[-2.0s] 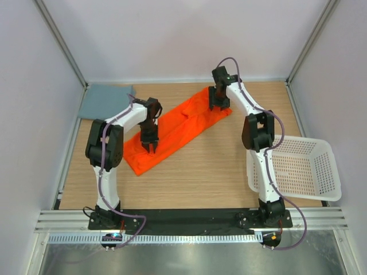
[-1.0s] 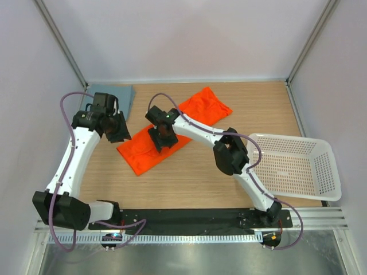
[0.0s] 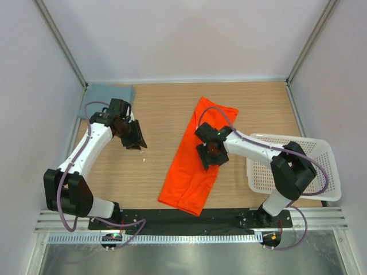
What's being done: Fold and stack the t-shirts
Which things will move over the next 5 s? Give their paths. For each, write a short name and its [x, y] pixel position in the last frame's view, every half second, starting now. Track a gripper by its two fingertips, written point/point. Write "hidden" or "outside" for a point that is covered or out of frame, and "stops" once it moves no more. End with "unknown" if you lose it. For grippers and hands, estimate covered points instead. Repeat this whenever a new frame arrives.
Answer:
orange t-shirt: [197, 156] [197, 157] [196, 155] [195, 147] [195, 147] [195, 147] [195, 147] [195, 147] [195, 147] [194, 147] [195, 137]
robot's left gripper: [142, 148]/[146, 146] [146, 148]/[150, 146] [148, 151]/[152, 149] [156, 153]/[161, 151] [178, 161]/[182, 159] [188, 177]/[192, 175] [171, 187]/[178, 185] [169, 193]/[175, 191] [170, 197]/[175, 196] [172, 197]/[173, 197] [176, 181]/[176, 181]
robot's right gripper: [207, 168]/[219, 164] [201, 112]/[213, 115] [194, 112]/[205, 113] [185, 110]/[197, 111] [197, 129]/[204, 130] [205, 158]/[210, 158] [205, 187]/[218, 187] [207, 189]/[220, 191] [210, 196]/[217, 197] [214, 198]/[214, 198] [209, 178]/[209, 178]

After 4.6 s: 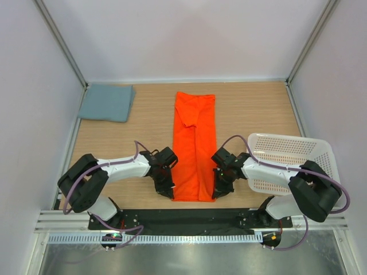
orange t-shirt: [194, 147] [195, 135] [195, 123] [195, 119] [196, 119] [196, 119] [196, 119] [195, 127] [196, 147] stops
robot's left gripper: [172, 197]/[173, 197] [176, 170]/[176, 170] [176, 135]/[176, 135] [179, 119]/[179, 119] [179, 118]/[180, 118] [172, 115]/[177, 113] [184, 135]/[186, 134] [180, 154]/[182, 153] [173, 175]/[177, 174] [187, 154]/[190, 153] [183, 148]/[185, 147]
robot's right gripper: [213, 198]/[213, 198] [210, 167]/[210, 167] [211, 135]/[211, 135] [212, 120]/[212, 120] [211, 121]/[212, 122] [215, 115]/[225, 118] [208, 138]/[213, 139] [207, 154]/[213, 154] [214, 177]/[223, 177] [211, 153]/[212, 153] [211, 148]/[213, 148]

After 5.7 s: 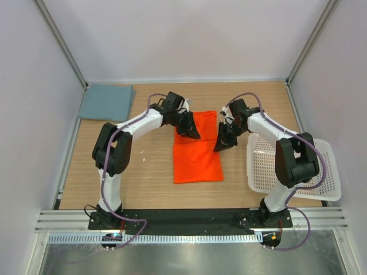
robot's left gripper: [199, 138]/[200, 137] [207, 148]/[208, 147] [206, 147]/[207, 147] [205, 148]/[207, 147] [204, 138]/[207, 137] [189, 142]/[191, 142] [182, 144]/[184, 143] [177, 147]/[179, 146] [178, 141]/[180, 140] [176, 145]/[178, 145] [172, 144]/[174, 143]
robot's right gripper: [215, 151]/[215, 151] [221, 169]/[221, 169] [219, 162]/[219, 162] [223, 158]/[223, 158] [212, 143]/[213, 143] [216, 142]/[216, 142] [201, 138]/[203, 138] [212, 145]/[214, 146] [209, 136]/[212, 137] [211, 141]/[214, 141] [211, 133]/[215, 134]

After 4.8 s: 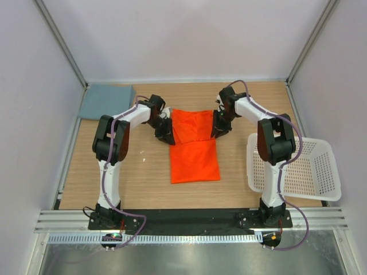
orange t-shirt: [194, 147] [194, 147] [193, 147] [193, 147] [193, 147] [193, 147] [193, 147] [192, 147] [191, 153] [193, 159] [193, 145]
robot's left gripper: [173, 144]/[175, 144] [172, 144]/[174, 143] [163, 130]/[171, 129] [163, 176]/[171, 173] [167, 176]/[175, 171] [167, 180]/[175, 175] [170, 181]/[176, 176] [173, 180]/[173, 179] [170, 186]/[170, 186] [171, 181]/[171, 181] [177, 139]/[177, 139]
robot's right gripper: [212, 137]/[215, 137] [213, 143]/[216, 144] [216, 138]/[224, 139] [215, 173]/[225, 173] [212, 176]/[221, 178] [210, 176]/[218, 179] [210, 176]/[217, 179] [213, 178]/[213, 178] [214, 185]/[214, 185] [217, 188]/[217, 188] [215, 147]/[215, 147]

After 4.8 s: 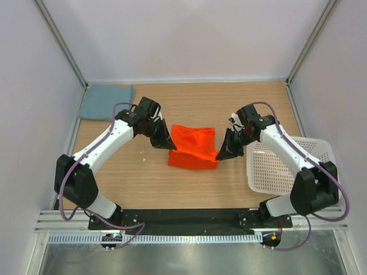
orange t-shirt: [193, 148] [193, 137] [193, 126] [193, 126] [193, 129] [192, 146] [192, 160] [192, 160] [192, 160] [191, 159] [190, 152]
robot's left gripper: [175, 148]/[176, 148] [178, 129]/[179, 129] [170, 112]/[174, 107] [165, 122]/[171, 117] [175, 134]/[180, 130] [173, 158]/[176, 156] [167, 150]/[175, 148] [166, 151]/[174, 150] [168, 153]/[175, 152] [173, 152]/[173, 152] [174, 139]/[174, 139]
robot's right gripper: [217, 159]/[217, 159] [211, 132]/[211, 132] [208, 106]/[212, 111] [208, 111]/[216, 118] [204, 131]/[214, 135] [209, 155]/[213, 158] [210, 152]/[220, 155] [209, 150]/[219, 152] [207, 148]/[215, 150] [209, 148]/[209, 148] [209, 138]/[209, 138]

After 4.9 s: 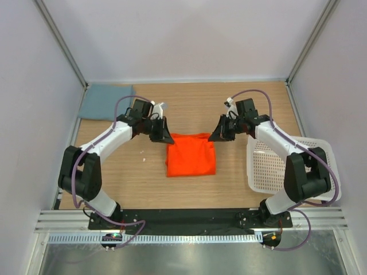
orange t-shirt: [191, 155] [185, 139] [184, 128] [177, 144] [171, 157] stops
robot's left gripper: [173, 142]/[173, 142] [172, 124]/[173, 124] [174, 113]/[175, 113] [169, 127]/[173, 125] [154, 123]/[171, 120] [157, 137]/[177, 135] [181, 143]/[185, 142] [177, 150]/[186, 149] [178, 153]/[186, 153] stops
robot's right gripper: [209, 140]/[209, 140] [204, 127]/[204, 127] [204, 118]/[204, 118] [196, 152]/[196, 152] [192, 147]/[199, 150] [203, 146]/[212, 149] [205, 147]/[214, 148] [209, 158]/[218, 160] [208, 158]/[216, 160] [202, 158]/[212, 161] [199, 152]/[205, 155]

